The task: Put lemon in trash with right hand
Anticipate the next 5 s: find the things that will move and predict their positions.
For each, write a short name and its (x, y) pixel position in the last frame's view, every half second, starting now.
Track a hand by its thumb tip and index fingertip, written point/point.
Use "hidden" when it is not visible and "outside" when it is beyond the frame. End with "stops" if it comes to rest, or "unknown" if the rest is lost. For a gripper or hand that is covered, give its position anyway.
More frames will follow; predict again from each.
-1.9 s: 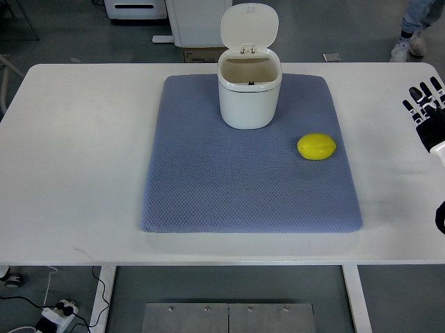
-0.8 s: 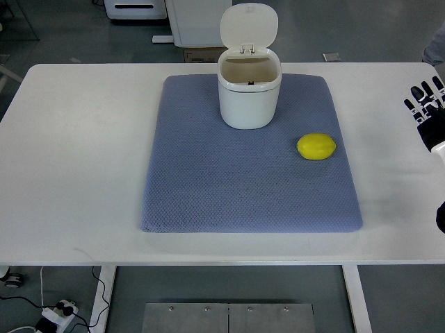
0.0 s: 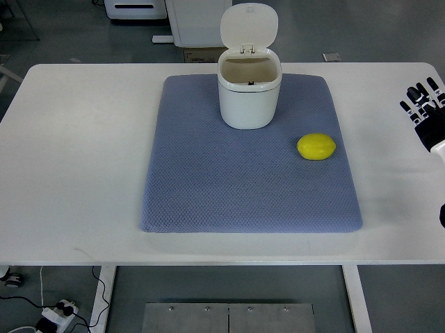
black and white robot hand: (410, 89)/(429, 78) (407, 89)/(423, 79) (401, 88)/(416, 77) (384, 103)/(404, 76) (392, 94)/(410, 54) (399, 87)/(412, 42) (397, 86)/(406, 38) (376, 100)/(376, 47) (349, 123)/(337, 69) (337, 138)/(321, 87) (327, 150)/(308, 101)

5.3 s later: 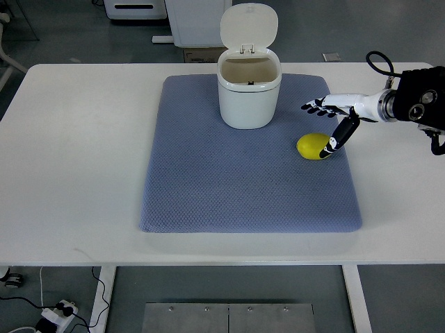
yellow lemon: (316, 146) (316, 146) (316, 146) (316, 146) (316, 146) (316, 146) (315, 144) (325, 129) (337, 105) (342, 62) (323, 28)
black and white robot hand: (321, 156)/(302, 108) (321, 146)/(305, 98) (318, 153)/(300, 104) (320, 159)/(301, 115) (319, 161)/(301, 125) (316, 159)/(298, 129) (314, 157)/(298, 134) (323, 141)/(309, 121) (333, 116)/(321, 96) (336, 72)/(329, 49) (315, 35)/(320, 12)

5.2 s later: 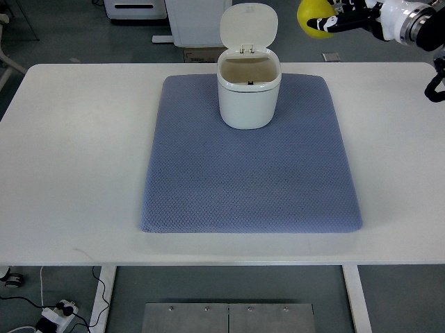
yellow lemon: (316, 17) (296, 23) (276, 29) (265, 41) (262, 45) (255, 50) (250, 51) (249, 51) hidden hidden hidden
black and white robot hand: (309, 23)/(317, 0) (287, 27)/(297, 5) (266, 31)/(276, 10) (254, 42)/(266, 21) (251, 47)/(263, 27) (245, 52)/(256, 32) (240, 54)/(251, 32) (238, 55)/(252, 28) (240, 56)/(253, 29) (251, 49)/(258, 28) (284, 56)/(304, 29)

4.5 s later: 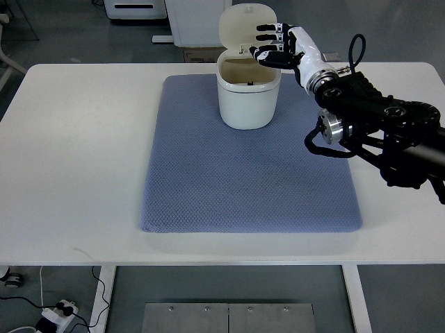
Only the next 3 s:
black and white robot hand: (251, 49)/(258, 28) (284, 56)/(303, 29) (316, 62)/(348, 31) (345, 66)/(384, 33) (357, 59)/(381, 37) (351, 58)/(370, 47) (340, 59)/(356, 58)

